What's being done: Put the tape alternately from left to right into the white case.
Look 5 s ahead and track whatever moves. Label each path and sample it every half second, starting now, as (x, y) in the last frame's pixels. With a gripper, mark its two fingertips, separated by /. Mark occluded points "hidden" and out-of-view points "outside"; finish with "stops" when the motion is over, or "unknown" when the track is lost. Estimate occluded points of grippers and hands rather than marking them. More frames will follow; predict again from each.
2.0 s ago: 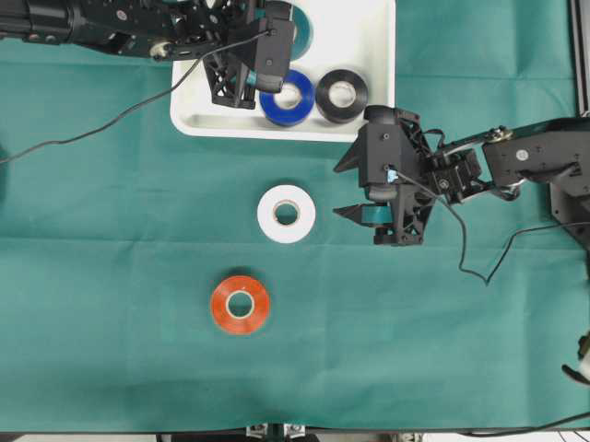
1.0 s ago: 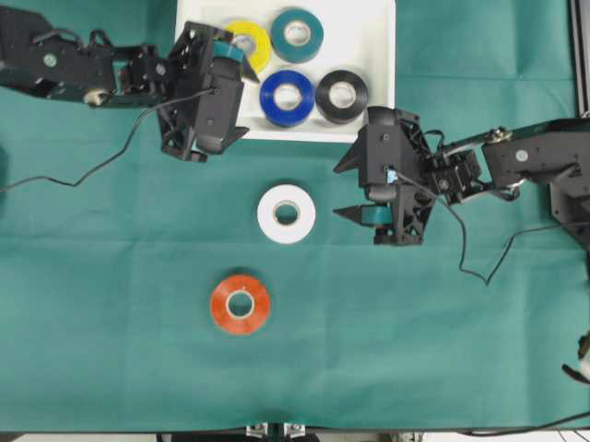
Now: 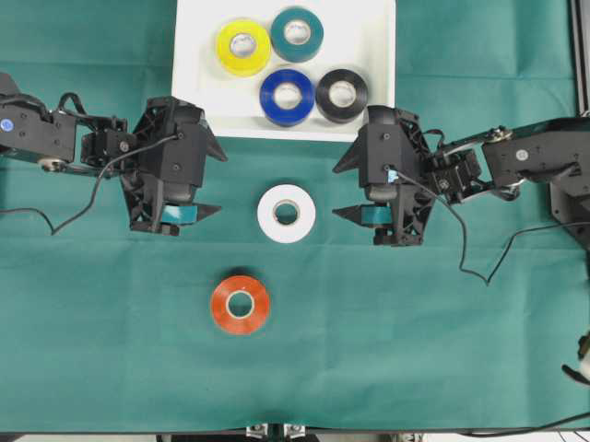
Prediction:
white tape roll: (286, 214) (286, 214) (286, 214) (286, 214) (286, 214) (286, 214) (286, 214) (287, 208) (289, 201) (290, 194) (299, 163)
robot's right gripper: (336, 216)/(340, 169) (335, 219)/(337, 172) (320, 247)/(319, 199) (295, 272)/(292, 223) (293, 272)/(291, 224) (292, 256)/(293, 209) (287, 251)/(289, 205) (285, 241)/(286, 210) (281, 239)/(281, 219) (280, 240)/(280, 219) (295, 200)/(296, 179)

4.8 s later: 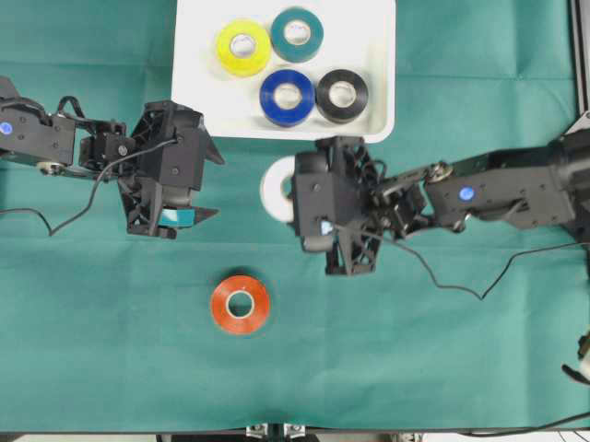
white tape roll: (290, 189) (313, 118) (336, 47) (349, 27) (350, 28) (348, 30) stops
robot's left gripper: (226, 160)/(218, 212) (226, 161)/(218, 213) (224, 161)/(216, 213) (224, 161)/(216, 212) (224, 161)/(216, 212) (224, 161)/(216, 213) (224, 161)/(216, 213) (225, 164)/(216, 216) (223, 173)/(217, 224) (218, 211)/(214, 262) (229, 244)/(229, 294)
robot's right gripper: (289, 225)/(289, 204) (305, 155)/(307, 134) (325, 81)/(332, 62) (337, 52)/(345, 35) (342, 44)/(351, 28) (333, 57)/(355, 17) (323, 66)/(342, 23) (326, 139)/(335, 87) (333, 207)/(330, 153) stops

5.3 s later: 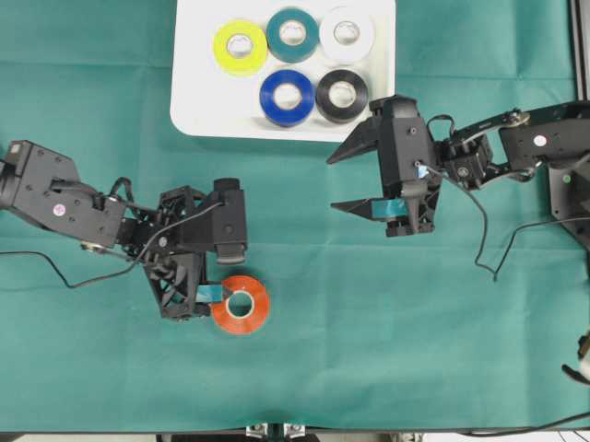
orange-red tape roll: (240, 305) (240, 305) (240, 305) (240, 305) (240, 303) (236, 297) (218, 301) (217, 281) (226, 216) (234, 138) (230, 101)
robot's left gripper: (232, 248)/(233, 297) (231, 254)/(238, 301) (238, 258)/(247, 304) (236, 262)/(245, 305) (238, 271)/(243, 299) (239, 282)/(240, 287) (217, 281)/(218, 286) (218, 269)/(218, 273) (233, 200)/(233, 205) (239, 108)/(240, 113) (236, 68)/(237, 73)

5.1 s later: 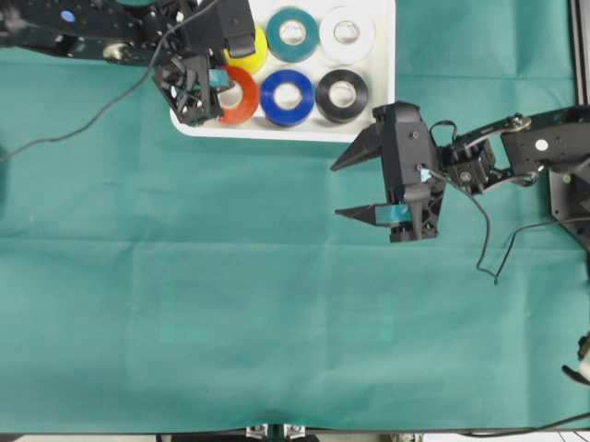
robot's left gripper: (234, 72)/(235, 76) (232, 73)/(233, 77) (234, 53)/(240, 94) (240, 82)/(242, 127) (224, 156)/(218, 202) (218, 189)/(209, 234) (222, 197)/(213, 241) (206, 191)/(197, 238) (182, 170)/(174, 218) (161, 154)/(154, 203) (123, 133)/(119, 182)
robot's right gripper: (341, 216)/(337, 165) (341, 218)/(337, 166) (341, 219)/(337, 168) (342, 221)/(337, 169) (342, 224)/(337, 173) (342, 230)/(337, 178) (342, 231)/(336, 180) (345, 230)/(340, 178) (370, 226)/(363, 171) (405, 211)/(401, 156) (440, 201)/(436, 145)

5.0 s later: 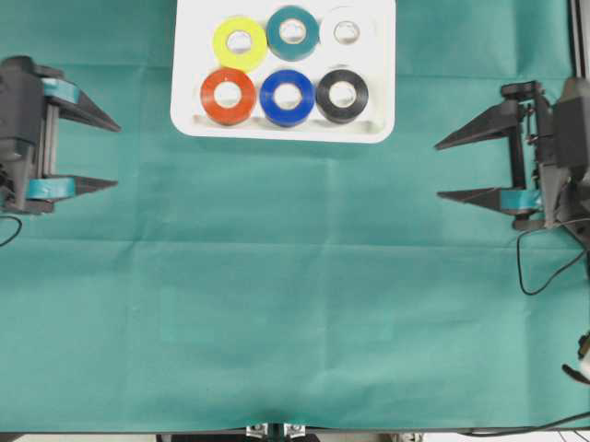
robot's left gripper: (121, 132)/(118, 180) (79, 113)/(78, 163) (63, 108)/(64, 158) (61, 110)/(61, 159) (61, 111)/(62, 161) (61, 112)/(62, 161) (55, 109)/(55, 159) (44, 108)/(45, 159) (49, 109)/(50, 160) stops
robot's right gripper: (442, 200)/(438, 144) (472, 183)/(473, 129) (477, 181)/(478, 127) (478, 184)/(479, 131) (483, 186)/(484, 134) (485, 187)/(486, 137) (486, 191)/(487, 141) (489, 199)/(487, 149) stops

